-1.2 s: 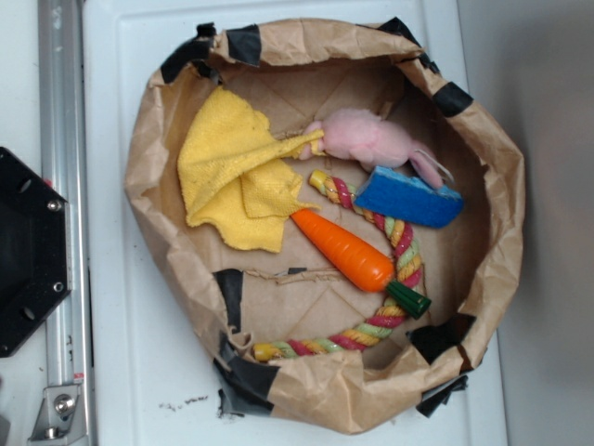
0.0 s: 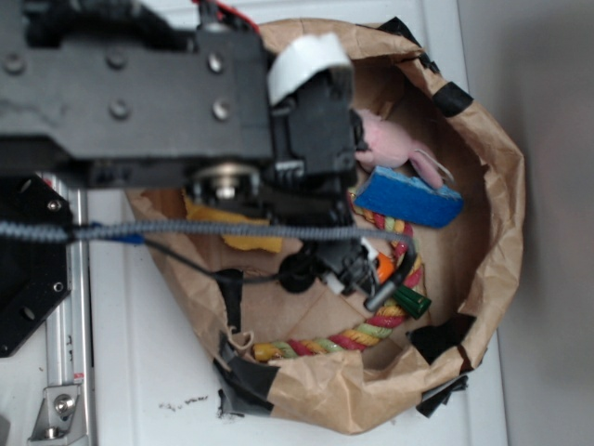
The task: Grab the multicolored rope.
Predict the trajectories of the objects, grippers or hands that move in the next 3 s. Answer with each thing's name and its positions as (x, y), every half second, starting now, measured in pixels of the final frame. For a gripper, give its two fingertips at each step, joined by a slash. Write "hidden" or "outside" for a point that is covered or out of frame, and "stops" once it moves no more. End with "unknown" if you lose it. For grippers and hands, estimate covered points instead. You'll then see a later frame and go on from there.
multicolored rope: (364, 277) (364, 277) (369, 274) (383, 265) (371, 250) (320, 224) (290, 208)
orange toy carrot: (357, 260) (357, 260) (363, 254) (378, 238) (376, 222) (349, 204) (332, 193)
blue sponge: (409, 198) (409, 198) (409, 198) (409, 200) (407, 198) (404, 192) (403, 188)
pink plush bunny: (373, 142) (373, 142) (373, 143) (373, 145) (375, 143) (380, 135) (382, 130)
yellow cloth: (238, 172) (238, 172) (240, 170) (247, 167) (248, 165) (243, 168) (239, 169)
black robot gripper: (347, 264)/(314, 180) (370, 314)/(350, 226) (396, 344)/(383, 254) (426, 345)/(414, 257) (418, 331)/(405, 240) (353, 294)/(338, 196) (314, 271)/(297, 169)

